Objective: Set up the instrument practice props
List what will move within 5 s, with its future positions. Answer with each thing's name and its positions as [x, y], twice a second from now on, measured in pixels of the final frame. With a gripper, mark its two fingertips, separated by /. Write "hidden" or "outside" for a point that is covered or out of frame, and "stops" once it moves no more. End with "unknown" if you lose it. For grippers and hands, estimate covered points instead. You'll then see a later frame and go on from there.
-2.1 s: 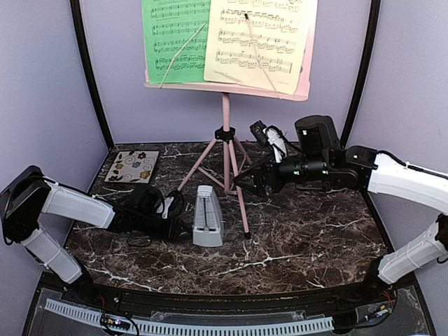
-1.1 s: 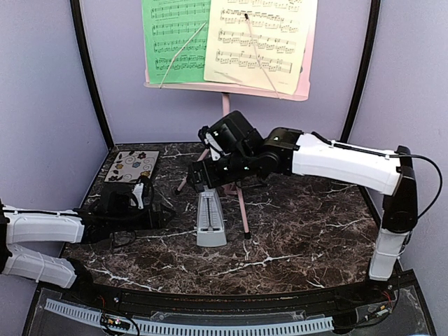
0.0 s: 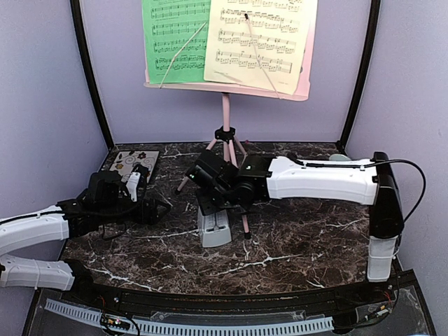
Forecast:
white metronome: [214, 219] [214, 220] [212, 221] [210, 222] [212, 220] [205, 220] [204, 220] [204, 220] [196, 226] [193, 228] [193, 228]
clear plastic metronome cover: [214, 213] [220, 213] [220, 214] [217, 216] [218, 214] [208, 214] [205, 214] [205, 214] [193, 220] [187, 223] [187, 223]
robot's left gripper: [154, 205]/[170, 208] [165, 225]/[179, 236] [177, 231]/[188, 253] [186, 233]/[192, 245] [180, 219]/[192, 235] [166, 211]/[183, 217] [160, 210]/[174, 212] [163, 220]/[174, 219] [160, 214]/[171, 211] [154, 194]/[174, 190] [170, 206]/[193, 210]
robot's right gripper: [203, 200]/[221, 195] [210, 199]/[225, 193] [205, 202]/[217, 196] [203, 202]/[215, 196] [206, 194]/[220, 188] [187, 194]/[210, 185] [226, 178]/[238, 174] [222, 203]/[225, 201] [209, 222]/[212, 219] [211, 238]/[216, 233] [229, 219]/[244, 209]

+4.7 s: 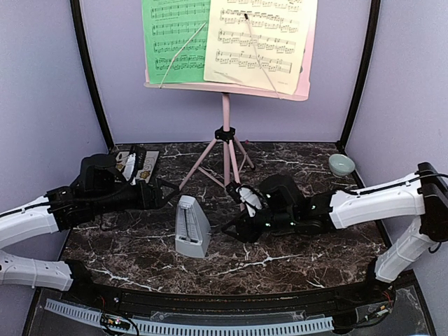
white metronome: [193, 228] [193, 228] [193, 228] [184, 223] [196, 205] [200, 196] [197, 192] [198, 194] [202, 197] [207, 213] [204, 213]
clear plastic metronome cover: [187, 223] [187, 223] [187, 223] [179, 219] [187, 205] [188, 198] [186, 194] [190, 191] [190, 192] [189, 217] [186, 220]
robot's left gripper: [159, 191]/[179, 189] [174, 208]/[200, 212] [177, 212]/[203, 215] [168, 203]/[193, 209] [183, 175]/[204, 193] [183, 170]/[205, 189] [181, 167]/[204, 184] [182, 165]/[205, 181] [188, 155]/[189, 156] [152, 173]/[170, 171] [152, 209]/[167, 199]
robot's right gripper: [223, 230]/[231, 223] [231, 214]/[251, 203] [241, 207]/[264, 198] [232, 211]/[250, 202] [222, 205]/[231, 196] [216, 207]/[225, 201] [214, 202]/[221, 198] [215, 201]/[215, 201] [226, 191]/[226, 191] [223, 204]/[223, 204] [220, 203]/[220, 203]

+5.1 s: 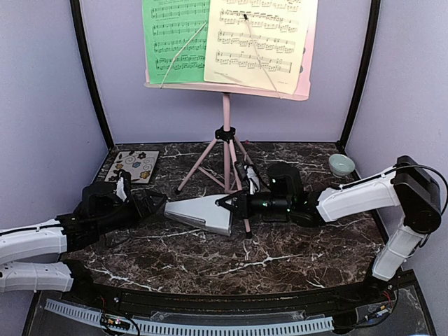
white metronome: [203, 213] [199, 202] [194, 189] [191, 176] [182, 175] [172, 177] [175, 186] [178, 191] [180, 192] stops
clear plastic metronome cover: [186, 219] [181, 209] [178, 199] [175, 189] [167, 183] [159, 182] [160, 188] [164, 190] stops
robot's left gripper: [151, 209]/[166, 197] [156, 206]/[164, 191] [164, 185]/[168, 172] [166, 171]/[168, 162] [157, 164]/[162, 158] [144, 162]/[155, 159] [149, 158]/[161, 158] [159, 160]/[171, 163] [164, 157]/[175, 162] [167, 160]/[179, 166] [169, 160]/[180, 166]
robot's right gripper: [220, 202]/[220, 202] [216, 190]/[216, 190] [212, 177]/[212, 177] [208, 164]/[208, 164] [204, 164]/[204, 164] [193, 170]/[193, 170] [192, 175]/[195, 178] [195, 183]/[203, 181] [197, 199]/[204, 193] [191, 200]/[196, 194] [202, 208]/[205, 203]

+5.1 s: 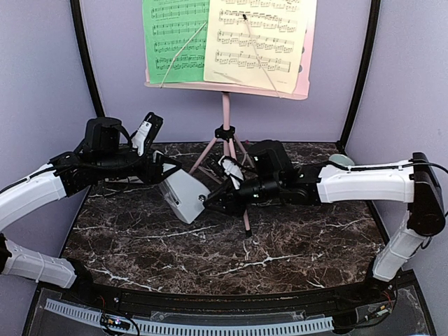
white metronome: [183, 192] [182, 192] [178, 191] [179, 190] [180, 187] [178, 185] [177, 182] [178, 178] [181, 174] [184, 191] [196, 210]
clear plastic metronome cover: [167, 190] [167, 189] [164, 187] [164, 186] [166, 183] [164, 180] [164, 178] [165, 174] [168, 172] [172, 188] [185, 206]
robot's left gripper: [170, 158]/[181, 165] [171, 158]/[182, 165] [170, 156]/[181, 162] [169, 153]/[181, 160] [170, 152]/[181, 158] [165, 149]/[178, 153] [164, 149]/[178, 153] [163, 146]/[177, 150] [168, 141]/[183, 150] [172, 154]/[187, 163] [189, 177]/[203, 185]
robot's right gripper: [204, 206]/[209, 199] [202, 202]/[207, 195] [197, 201]/[198, 199] [198, 203]/[200, 199] [197, 203]/[203, 195] [193, 200]/[205, 193] [195, 190]/[201, 188] [199, 183]/[199, 183] [199, 179]/[199, 179] [199, 185]/[209, 190] [219, 186]/[236, 185]

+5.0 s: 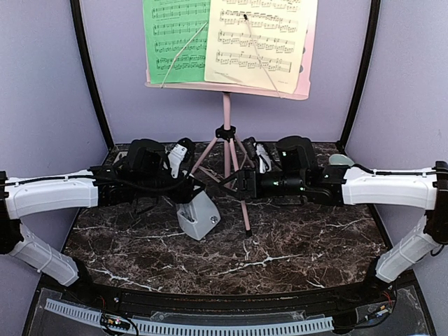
white metronome: [197, 211] [213, 220] stops
clear plastic metronome cover: [186, 207] [204, 214] [205, 215] [205, 215] [205, 215] [205, 215] [203, 214] [196, 211] [167, 195] [142, 210] [137, 213]
robot's left gripper: [191, 178]/[204, 186] [210, 188]/[223, 198] [202, 178]/[221, 196] [195, 192]/[207, 208] [204, 194]/[212, 206] [205, 192]/[211, 202] [203, 193]/[209, 203] [197, 191]/[203, 200] [162, 171]/[171, 173] [142, 195]/[152, 196] [136, 196]/[153, 197]
robot's right gripper: [219, 186]/[237, 185] [228, 188]/[248, 185] [227, 182]/[249, 179] [209, 186]/[230, 185] [209, 189]/[229, 190] [211, 188]/[230, 192] [211, 191]/[228, 193] [213, 190]/[229, 191] [212, 190]/[228, 190] [212, 190]/[228, 189] [210, 187]/[227, 186]

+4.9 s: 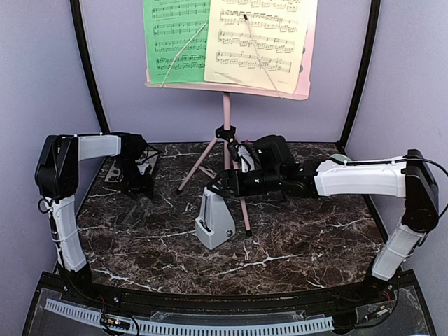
robot's left gripper: [137, 198]/[153, 199] [140, 178]/[160, 181] [175, 196]/[185, 206] [199, 202]/[202, 205] [205, 200]/[206, 201] [209, 204]/[209, 204] [190, 191]/[195, 197] [190, 198]/[201, 213] [190, 194]/[206, 207] [159, 177]/[177, 180] [131, 162]/[151, 159]

